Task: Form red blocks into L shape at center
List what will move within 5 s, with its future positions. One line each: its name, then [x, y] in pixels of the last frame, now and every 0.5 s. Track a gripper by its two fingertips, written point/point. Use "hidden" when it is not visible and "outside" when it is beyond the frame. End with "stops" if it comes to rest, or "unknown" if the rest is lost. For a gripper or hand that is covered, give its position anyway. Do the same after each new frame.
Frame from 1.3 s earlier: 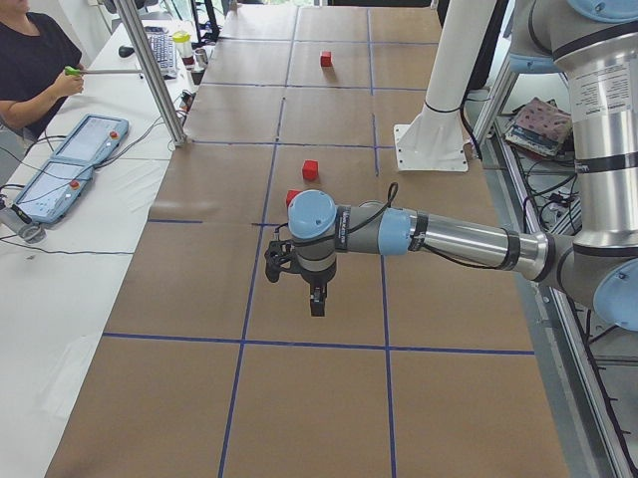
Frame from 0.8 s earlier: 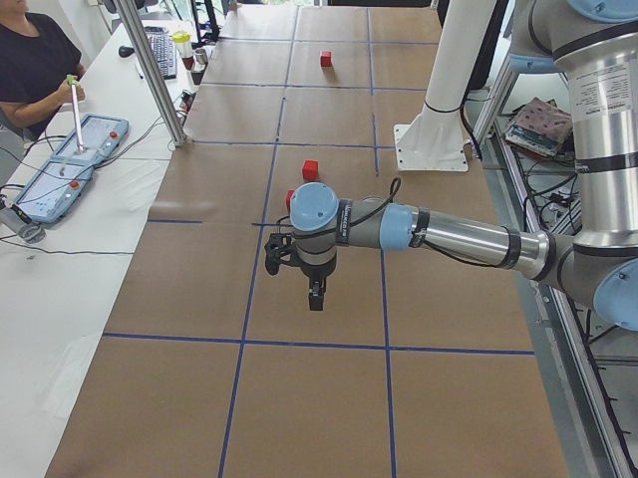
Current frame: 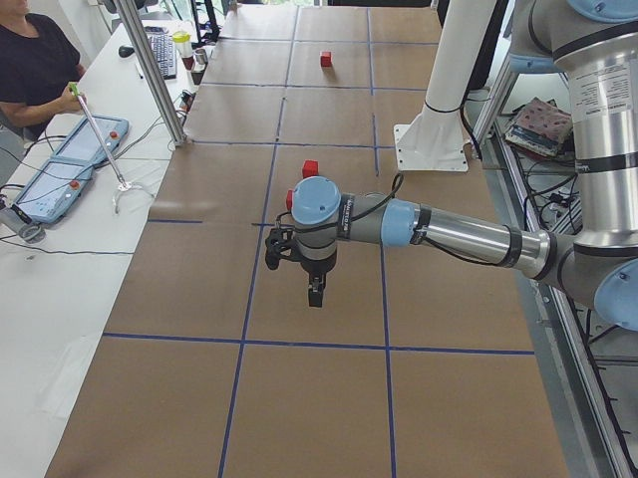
red block: [326, 59] [326, 59] [326, 59] [326, 59] [326, 59] [326, 59] [326, 59] [324, 59] [322, 68] [321, 90] [322, 117]
robot's left gripper: [317, 302]/[321, 269] [318, 304]/[321, 271] [317, 302]/[321, 269] [311, 297]/[317, 265] [310, 298]/[316, 265] [310, 297]/[316, 264] [309, 295]/[316, 262] [309, 294]/[316, 262] [308, 293]/[314, 260] [301, 283]/[309, 252] [293, 266]/[305, 237]
robot's right gripper: [336, 6]/outside [336, 6]/outside [334, 9]/[332, 1] [328, 24]/[326, 16] [324, 46]/[325, 38] [321, 57]/[322, 48] [323, 61]/[324, 52] [325, 64]/[326, 58] [319, 67]/[319, 62] [317, 91]/[317, 85] [321, 122]/[322, 115]

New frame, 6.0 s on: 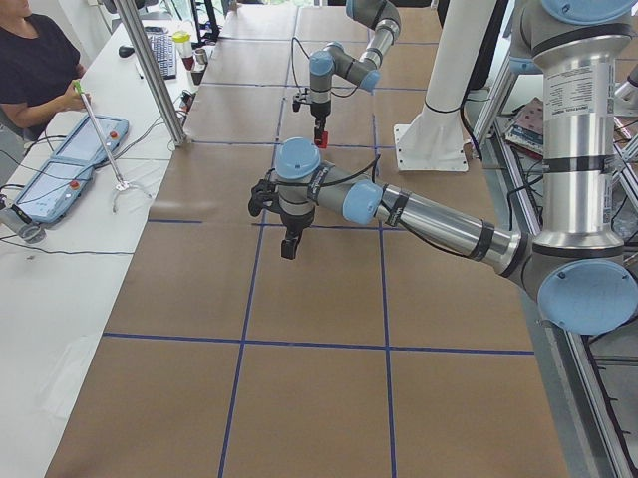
red block: hidden hidden hidden hidden [310, 170] [310, 170] [310, 170] [310, 170] [310, 170] [310, 170] [302, 155]
robot's left gripper: [292, 255]/[303, 227] [294, 254]/[304, 225] [294, 253]/[304, 225] [295, 252]/[305, 223] [288, 229]/[297, 202] [291, 181]/[298, 157] [295, 172]/[301, 153] [304, 173]/[308, 155] [303, 178]/[309, 161] [306, 177]/[309, 165] [300, 160]/[303, 150]
robot's right gripper: [317, 146]/[319, 138] [316, 145]/[318, 138] [317, 145]/[319, 137] [318, 148]/[320, 137] [313, 131]/[316, 118] [310, 99]/[312, 88] [313, 82]/[314, 72] [314, 80]/[315, 70] stops

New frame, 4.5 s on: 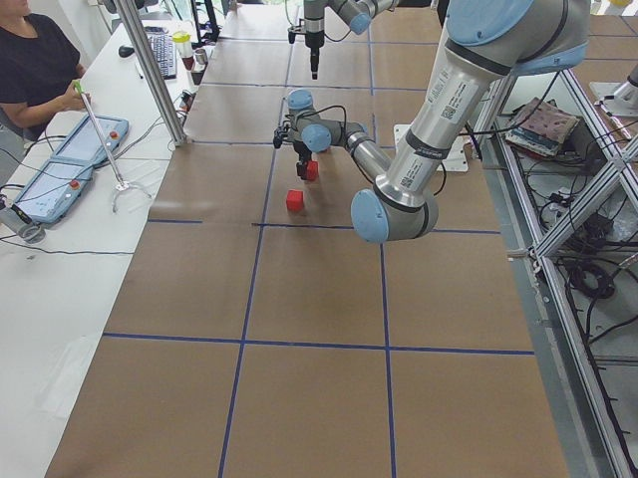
red block: [310, 170] [302, 156] [298, 145] [302, 142] [305, 140] stops
robot's left gripper: [305, 177]/[309, 165] [301, 161]/[304, 151] [291, 148]/[294, 139] [297, 146]/[300, 137] [302, 145]/[305, 137] [305, 146]/[307, 137] [306, 145]/[308, 136] [306, 145]/[308, 136] [306, 146]/[308, 137] [304, 145]/[308, 130] [294, 142]/[298, 126]
robot's right gripper: [314, 80]/[316, 69] [312, 76]/[313, 66] [309, 72]/[311, 61] stops

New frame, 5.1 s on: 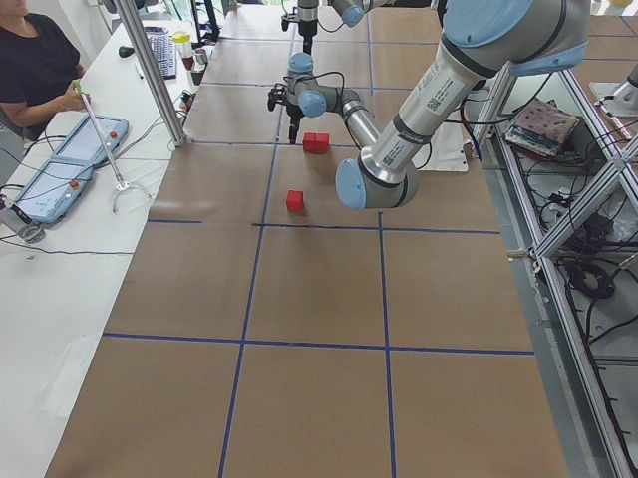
red block: [294, 200] [294, 200] [294, 200] [294, 200] [294, 200] [294, 199] [294, 192] [295, 176] [295, 160] [299, 155] [302, 153]
robot's left gripper: [288, 148]/[292, 131] [277, 181]/[284, 162] [280, 198]/[287, 179] [289, 202]/[293, 183] [290, 204]/[294, 185] [291, 207]/[295, 190] [291, 199]/[293, 188] [288, 181]/[285, 170] [300, 163]/[291, 156] [306, 162]/[294, 157] [311, 155]/[298, 152]

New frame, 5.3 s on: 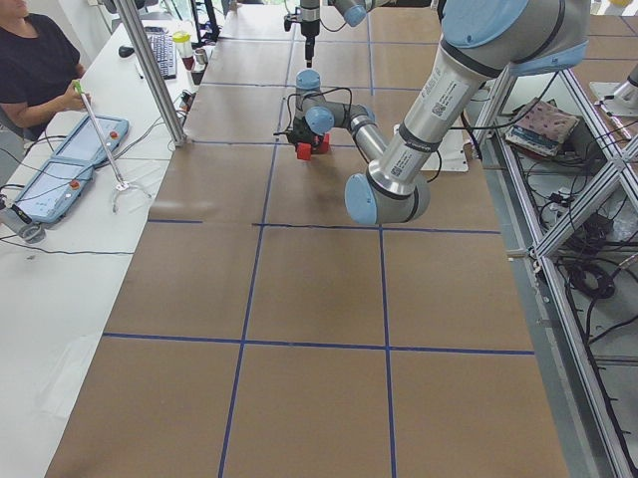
robot's left gripper: [311, 154]/[297, 151] [310, 153]/[297, 151] [310, 153]/[297, 152] [311, 154]/[298, 153] [313, 152]/[300, 151] [313, 151]/[300, 150] [313, 154]/[300, 153] [318, 147]/[296, 146] [317, 139]/[295, 138] [307, 138]/[285, 132] [290, 166]/[273, 152]
robot's right gripper: [309, 68]/[312, 58] [309, 68]/[312, 58] [309, 68]/[312, 58] [309, 68]/[312, 58] [309, 68]/[312, 58] [310, 68]/[312, 58] [309, 69]/[312, 58] [310, 69]/[312, 58] [310, 69]/[312, 58] [306, 63]/[308, 53] [298, 45]/[300, 35]

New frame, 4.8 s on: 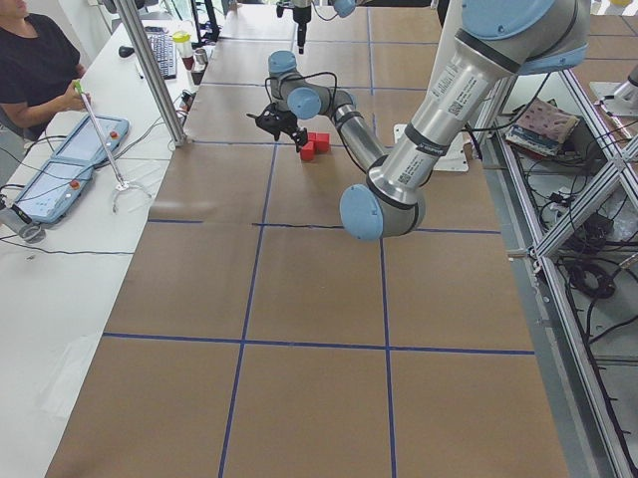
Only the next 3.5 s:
robot's left gripper: [297, 153]/[278, 142] [274, 194]/[266, 175] [242, 254]/[248, 228] [239, 308]/[249, 276] [257, 331]/[264, 296] [281, 337]/[285, 302] [289, 328]/[293, 294] [296, 336]/[302, 301]
robot's right gripper: [301, 54]/[303, 44] [294, 31]/[295, 22] [291, 9]/[293, 2] [298, 2]/outside [309, 9]/[310, 1] [319, 10]/[320, 2] [325, 6]/outside [327, 6]/outside

